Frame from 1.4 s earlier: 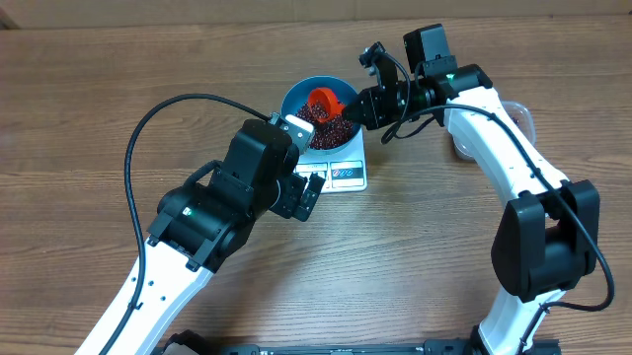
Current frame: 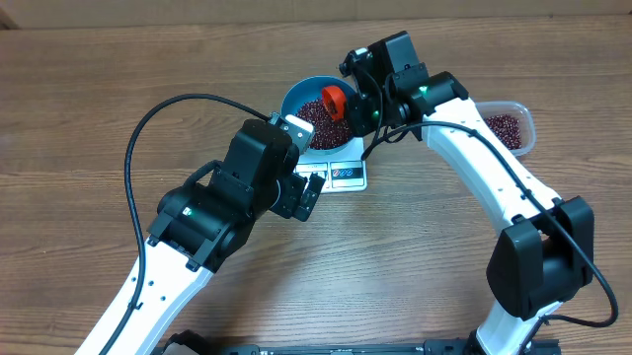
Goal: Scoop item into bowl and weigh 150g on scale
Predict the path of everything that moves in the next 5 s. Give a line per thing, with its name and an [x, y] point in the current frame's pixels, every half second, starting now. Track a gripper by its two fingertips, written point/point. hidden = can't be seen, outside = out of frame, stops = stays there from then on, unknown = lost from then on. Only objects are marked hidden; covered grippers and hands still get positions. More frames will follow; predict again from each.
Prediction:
red scoop with blue handle: [342, 106] [342, 107] [342, 107] [341, 108] [346, 106] [369, 92] [452, 84] [521, 98] [524, 102] [518, 106] [510, 126]
robot's right gripper: [349, 114]/[349, 114] [349, 117]/[349, 117] [349, 117]/[349, 117] [349, 117]/[349, 117] [343, 120]/[343, 120] [370, 106]/[370, 106] [476, 95]/[476, 95] [532, 113]/[532, 113] [524, 116]/[524, 116] [518, 117]/[518, 117] [506, 135]/[506, 135]

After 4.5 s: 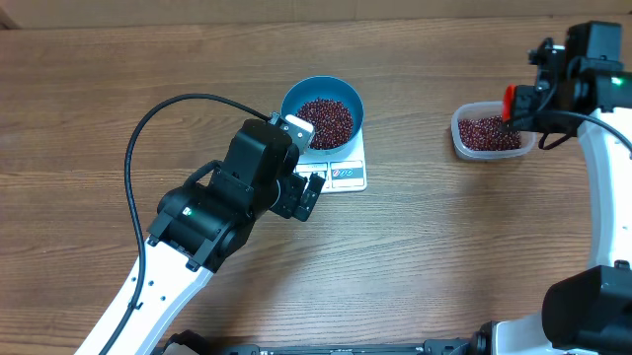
red scoop with blue handle: [518, 106] [510, 126] [502, 136] [496, 143] stops
robot's right gripper: [518, 117]/[518, 117] [506, 135]/[506, 135] [490, 145]/[503, 151] [486, 143]/[518, 159] [484, 152]/[528, 166] [485, 152]/[533, 154] stops

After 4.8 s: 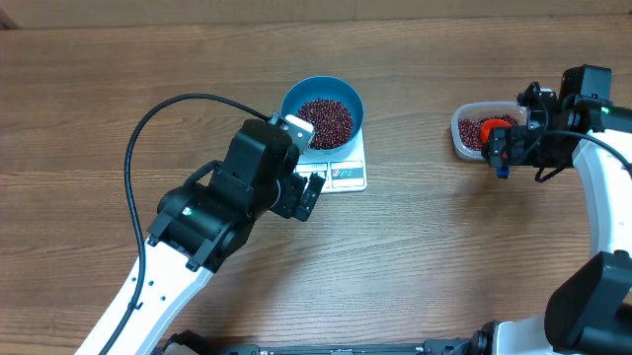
robot's left gripper: [262, 153]/[314, 179] [262, 153]/[314, 179] [255, 167]/[306, 193] [231, 194]/[283, 214] [199, 196]/[253, 203] [173, 192]/[228, 194] [165, 197]/[219, 197] [175, 208]/[228, 208] stops

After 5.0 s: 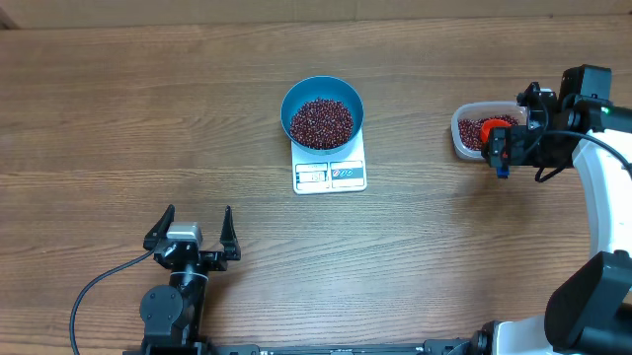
robot's right gripper: [485, 153]/[533, 154] [487, 141]/[536, 141] [496, 87]/[548, 87] [473, 128]/[530, 119] [460, 180]/[515, 169] [450, 199]/[501, 189] [450, 203]/[501, 193] stops

